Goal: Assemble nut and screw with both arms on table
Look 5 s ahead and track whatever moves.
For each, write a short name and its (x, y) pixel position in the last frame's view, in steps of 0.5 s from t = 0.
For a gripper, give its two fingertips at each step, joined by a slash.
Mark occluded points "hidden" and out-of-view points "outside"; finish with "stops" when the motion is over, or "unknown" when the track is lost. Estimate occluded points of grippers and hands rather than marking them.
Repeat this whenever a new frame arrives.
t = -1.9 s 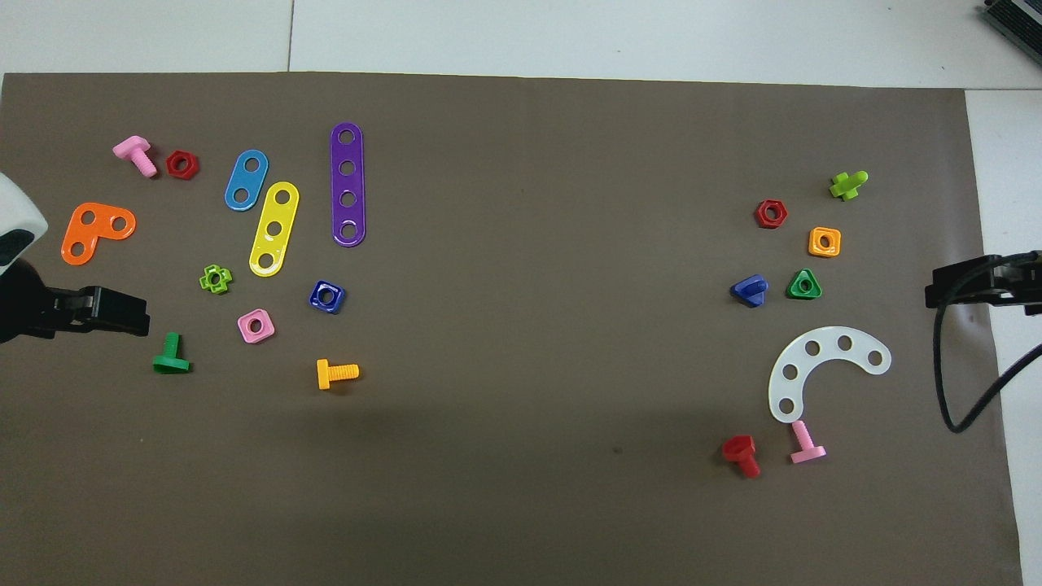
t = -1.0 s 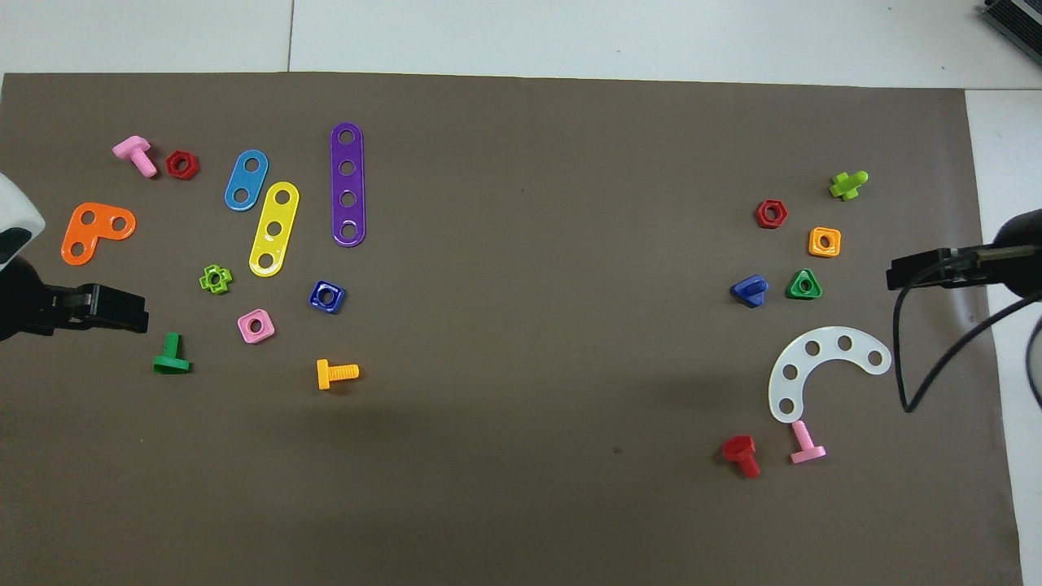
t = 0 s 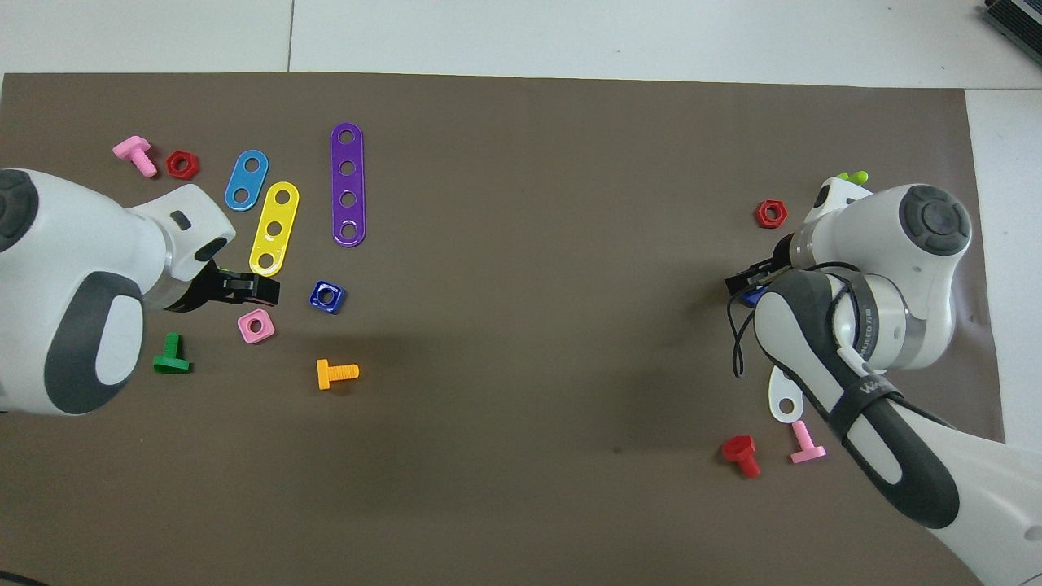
blue square nut: (327, 296) (327, 296) (329, 296) (331, 296) (331, 296) (332, 296) (306, 285) (271, 280) (274, 279) (285, 276) (291, 272)
robot's left gripper: (269, 294)/(207, 291) (309, 293)/(261, 273) (347, 300)/(306, 279) (346, 299)/(307, 279) (343, 304)/(310, 284) (338, 300)/(315, 287) (327, 287)/(299, 281) (284, 276)/(251, 279) (290, 275)/(257, 281) (303, 271)/(270, 278) (309, 264)/(275, 271)
robot's right gripper: (781, 262)/(734, 282) (760, 276)/(745, 283) (760, 268)/(760, 268) (774, 246)/(770, 247) (773, 283)/(742, 291) (768, 295)/(746, 301) (766, 290)/(749, 295) (765, 283)/(754, 286) (678, 225)/(664, 225) (517, 242)/(505, 240) (471, 255)/(459, 253)

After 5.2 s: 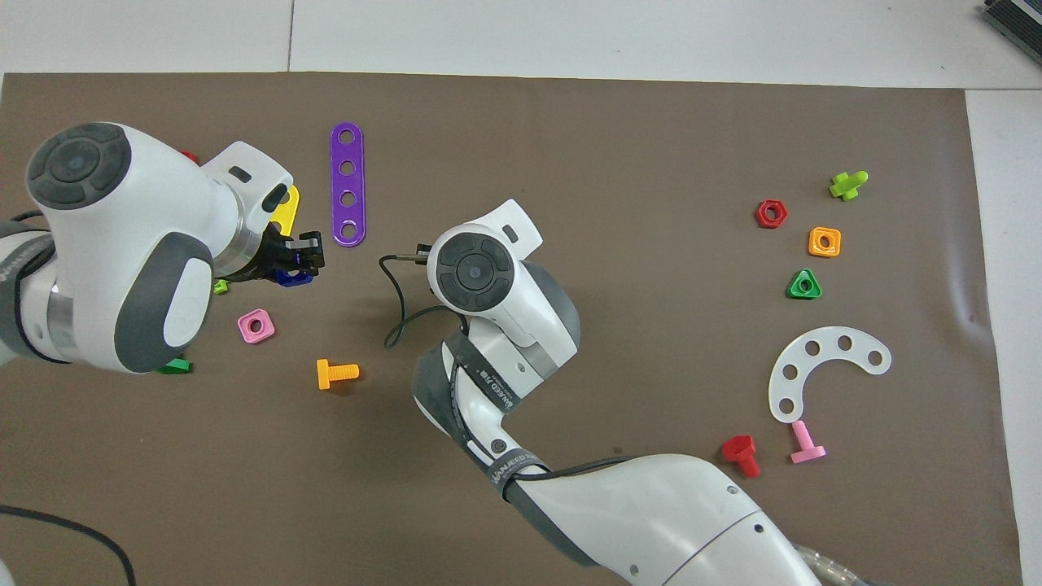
blue square nut: (293, 270) (308, 268) (327, 260) (413, 253) (465, 238) (467, 250) (470, 261) (471, 266) (471, 268) (475, 276) (471, 278)
robot's left gripper: (312, 264)/(279, 271) (325, 263)/(292, 270) (341, 253)/(308, 260) (445, 249)/(414, 258) (480, 230)/(451, 240) (480, 241)/(451, 250) (482, 255)/(454, 264) (483, 258)/(455, 268) (484, 262)/(456, 272) (488, 271)/(461, 281) (483, 264)/(456, 274)
robot's right gripper: (471, 258)/(459, 256) (484, 274)/(471, 272) (542, 236)/(484, 223) (791, 194)/(715, 179) (973, 244)/(890, 236) outside/(982, 277) outside/(962, 285) (1023, 291)/(928, 284) stops

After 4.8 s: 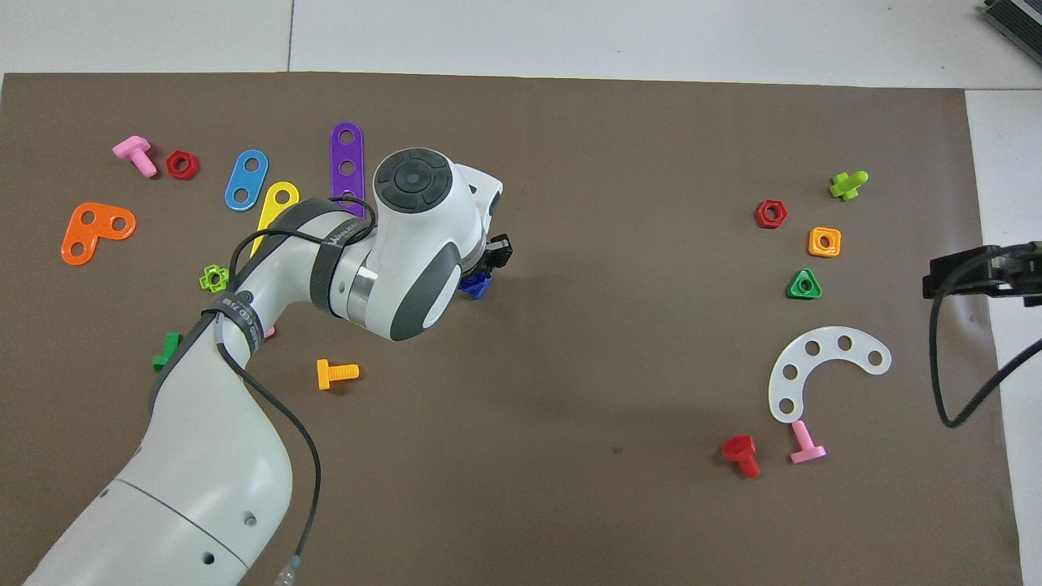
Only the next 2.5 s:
robot's left gripper: (485, 269)/(458, 279) (482, 271)/(455, 281) (489, 272)/(449, 287) (447, 226)/(388, 250) (287, 249)/(215, 257) (164, 277)/(90, 278)

